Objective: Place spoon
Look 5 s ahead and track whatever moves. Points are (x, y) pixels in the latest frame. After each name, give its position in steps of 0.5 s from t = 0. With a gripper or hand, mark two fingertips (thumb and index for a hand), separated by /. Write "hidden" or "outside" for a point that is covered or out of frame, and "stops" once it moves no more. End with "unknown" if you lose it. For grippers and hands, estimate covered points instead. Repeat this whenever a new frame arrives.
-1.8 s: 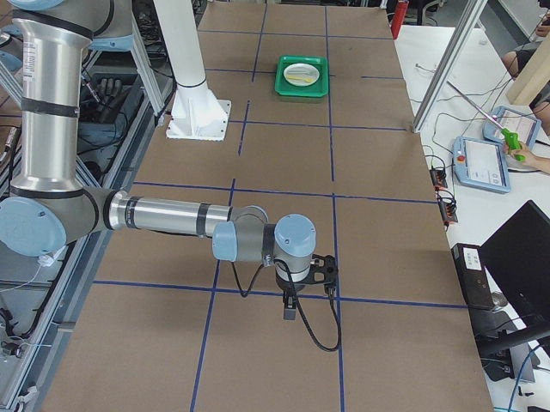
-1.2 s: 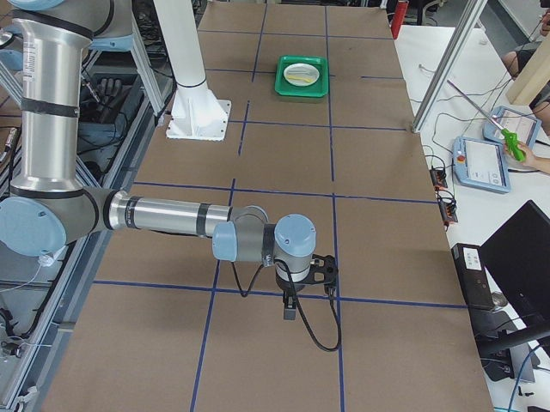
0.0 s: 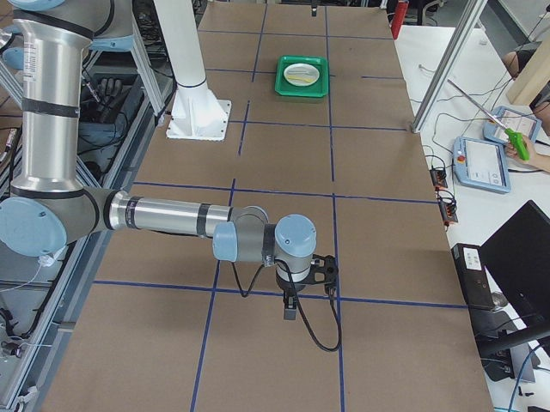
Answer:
right gripper: (314, 16)/(314, 14) (310, 39)/(310, 36) (307, 62)/(307, 58) (304, 78)/(304, 75) (302, 79)/(302, 75) (300, 80)/(300, 76) (299, 79)/(299, 77) (298, 74)/(298, 72) (298, 76)/(298, 74) (298, 81)/(298, 79) (298, 86)/(298, 84)

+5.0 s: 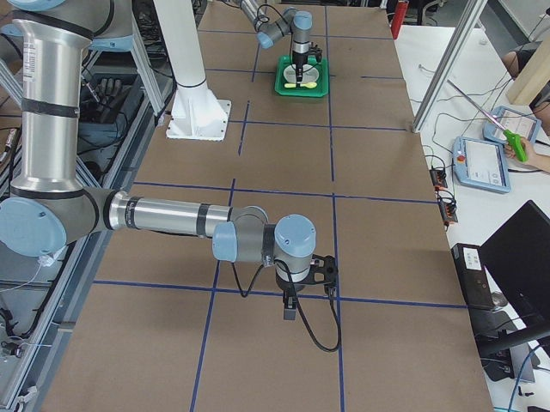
right gripper: (298, 87)/(298, 85) (298, 88)/(298, 86) (304, 79)/(304, 76) (314, 64)/(314, 61) (324, 40)/(324, 37) (332, 22)/(332, 19) outside outside outside outside outside
human hand: (521, 139)/(506, 146) (521, 139)/(506, 146) (521, 139)/(506, 146) (521, 139)/(506, 145) (520, 140)/(507, 145) (520, 142)/(507, 144) (518, 146)/(507, 143) stops

